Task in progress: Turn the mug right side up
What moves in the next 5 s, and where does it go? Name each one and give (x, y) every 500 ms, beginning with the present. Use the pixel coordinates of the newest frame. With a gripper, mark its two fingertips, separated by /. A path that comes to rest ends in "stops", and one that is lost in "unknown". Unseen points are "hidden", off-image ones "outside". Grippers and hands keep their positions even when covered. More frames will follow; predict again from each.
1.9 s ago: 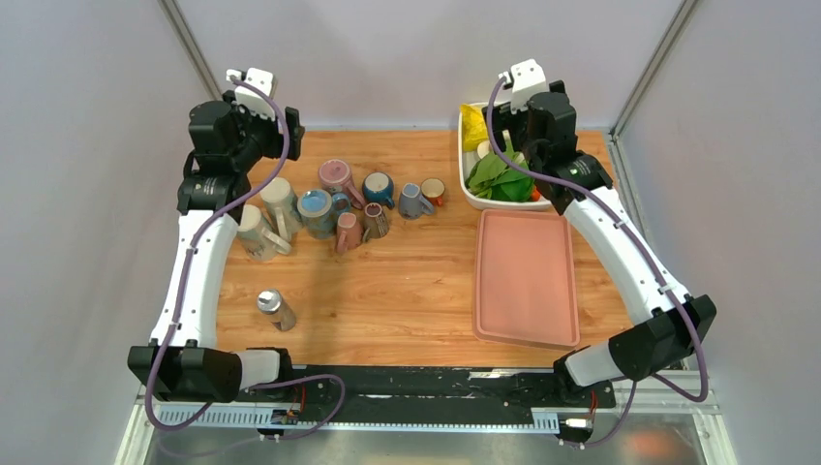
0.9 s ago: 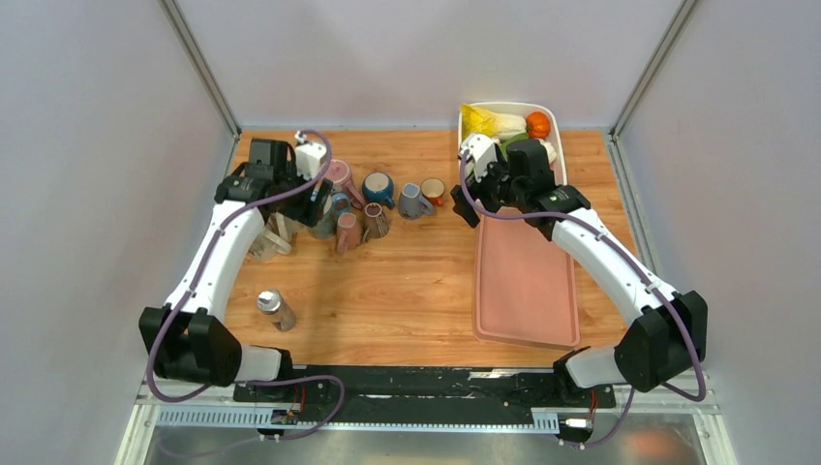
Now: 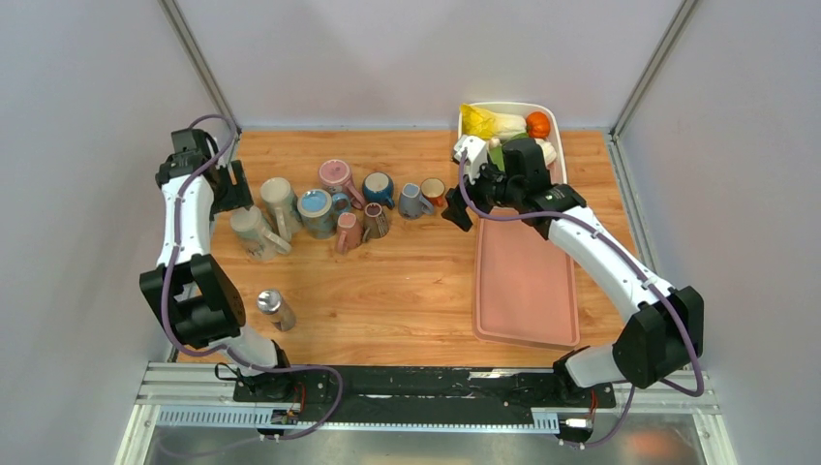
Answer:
cream mug with red pattern: (255, 234) (257, 234) (272, 238) (273, 239) (273, 239) (278, 243) (294, 261) (294, 261) (297, 260) (311, 259) (319, 260)
robot's left gripper: (214, 217)/(245, 207) (236, 220)/(254, 209) (250, 228)/(263, 222) (244, 235)/(268, 229) (254, 219)/(272, 209) (261, 224)/(276, 215) (276, 239)/(292, 230) (258, 242)/(280, 229) (272, 255)/(290, 243) (291, 244)/(305, 238) (302, 250)/(315, 244)
robot's right gripper: (443, 214)/(464, 184) (446, 224)/(467, 194) (446, 224)/(467, 195) (446, 224)/(467, 196) (447, 229)/(468, 201) (447, 233)/(468, 205) (447, 235)/(468, 207) (403, 234)/(412, 203) (354, 271)/(352, 239) (355, 269)/(354, 237) (354, 278)/(355, 250)

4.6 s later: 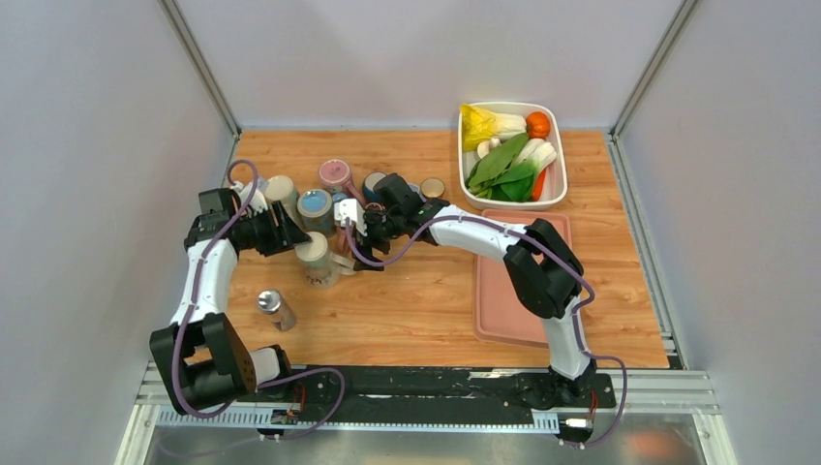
cream mug with red pattern: (318, 259) (320, 260) (322, 261) (322, 262) (335, 258) (389, 236) (414, 176) (409, 180) (403, 185) (382, 215) (383, 251)
robot's left gripper: (297, 244)/(310, 239) (299, 250)/(314, 243) (280, 235)/(300, 227) (273, 234)/(292, 226) (272, 230)/(292, 223) (297, 197)/(318, 204) (359, 189)/(374, 216) (379, 174)/(392, 194) (386, 184)/(386, 184) (376, 187)/(376, 188) (377, 239)/(377, 240)
robot's right gripper: (355, 268)/(354, 237) (354, 277)/(357, 251) (354, 279)/(356, 261) (347, 281)/(348, 269) (359, 282)/(359, 276) (412, 257)/(414, 253) (423, 208)/(424, 208) (420, 218)/(420, 220) (423, 210)/(421, 219) (459, 181)/(472, 161) (447, 262)/(446, 229)

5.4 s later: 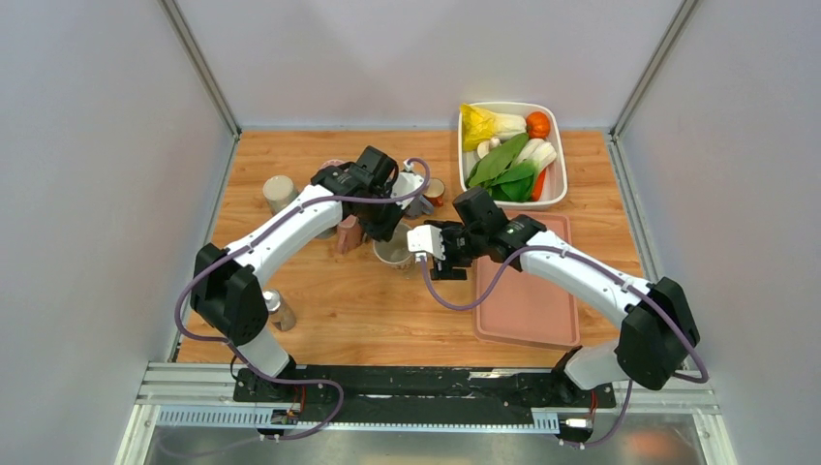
cream mug with red pattern: (394, 248) (397, 246) (409, 249) (470, 228) (521, 225) (534, 225) (536, 225) (537, 225) (540, 226) (544, 220) (553, 217)
robot's left gripper: (389, 237)/(389, 238) (395, 234)/(396, 235) (394, 224)/(401, 232) (393, 211)/(399, 219) (393, 217)/(397, 225) (391, 225)/(395, 233) stops
robot's right gripper: (437, 272)/(434, 243) (428, 259)/(428, 247) (443, 263)/(443, 257) (496, 244)/(497, 238) (543, 239)/(544, 234) (550, 243)/(555, 228) (555, 234)/(564, 218) (557, 230)/(572, 214) (565, 224)/(579, 213) (575, 210)/(579, 208) (587, 209)/(591, 208)

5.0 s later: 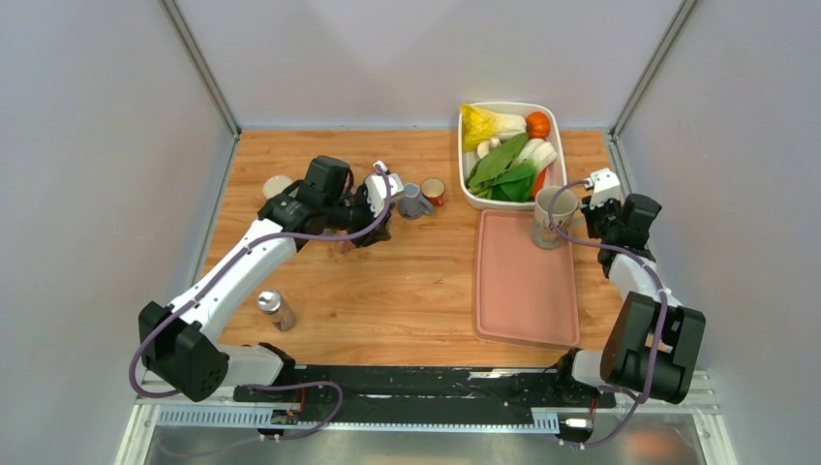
robot's left gripper: (387, 229)/(391, 237) (385, 231)/(389, 238) (384, 231)/(388, 239) (382, 235)/(386, 243) (382, 237)/(386, 244) (382, 237)/(386, 244) (383, 236)/(386, 243) (383, 236)/(386, 244) (383, 236)/(386, 243) (368, 207)/(385, 229) (268, 178)/(297, 177)
robot's right gripper: (588, 210)/(592, 209) (593, 212)/(597, 210) (593, 208)/(598, 208) (581, 217)/(618, 205) (564, 228)/(588, 203) (552, 233)/(563, 211) (551, 227)/(560, 209) (546, 226)/(553, 208) (550, 232)/(558, 208) (552, 202)/(573, 164) (475, 220)/(493, 185)

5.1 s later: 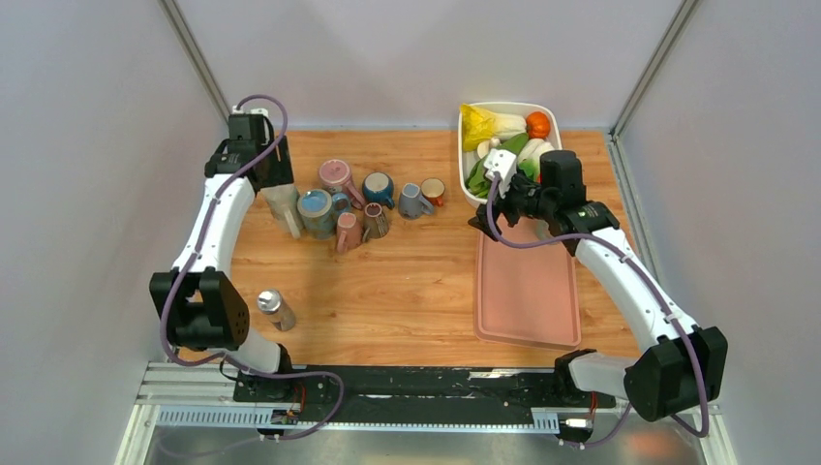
cream mug with blue pattern: (283, 204) (285, 205) (285, 217) (285, 233) (285, 239) (287, 239) (293, 240) (303, 247) (331, 258) (367, 267) (388, 268)
robot's left gripper: (257, 181)/(286, 177) (266, 179)/(287, 171) (272, 186)/(290, 180) (267, 214)/(289, 208) (245, 225)/(268, 215) (260, 225)/(274, 219) (267, 220)/(276, 218) (278, 232)/(286, 232) (314, 239)/(322, 241) (353, 245)/(360, 249) (412, 227)/(419, 239)
robot's right gripper: (470, 221)/(489, 186) (467, 226)/(486, 194) (467, 231)/(486, 200) (466, 233)/(484, 202) stops

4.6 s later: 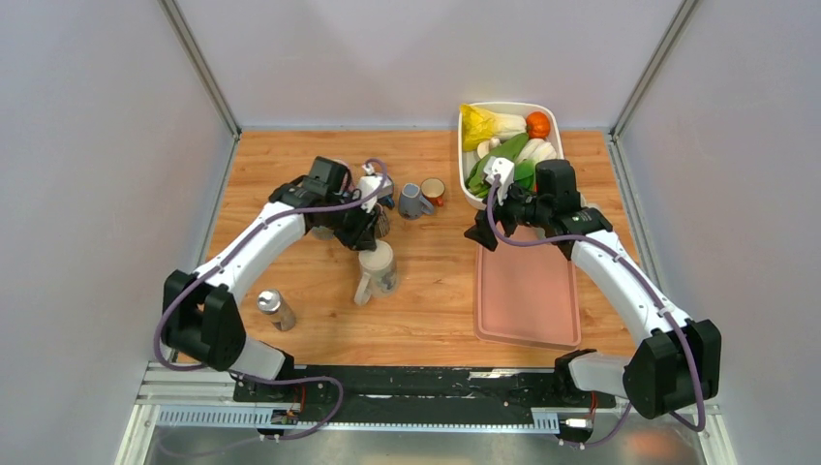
cream mug with blue pattern: (377, 268) (393, 268) (404, 267) (404, 267) (411, 256) (421, 234) (432, 188) (436, 195) (436, 209) (455, 258) (452, 262)
robot's left gripper: (371, 243)/(376, 248) (408, 214)/(417, 232) (363, 265)/(370, 289) (374, 260)/(380, 279) (387, 261)/(388, 266) (406, 236)/(408, 240) (415, 197)/(417, 198) (423, 202)/(423, 199) (419, 206)/(421, 194) (377, 194)/(386, 201) (367, 231)/(375, 252)
robot's right gripper: (465, 233)/(483, 202) (461, 240)/(475, 207) (431, 271)/(431, 232) (417, 269)/(413, 230) (432, 259)/(435, 220) (449, 262)/(456, 223) (442, 234)/(454, 201) (438, 203)/(446, 184) (444, 191)/(445, 187) (453, 244)/(453, 238) (450, 265)/(450, 259)

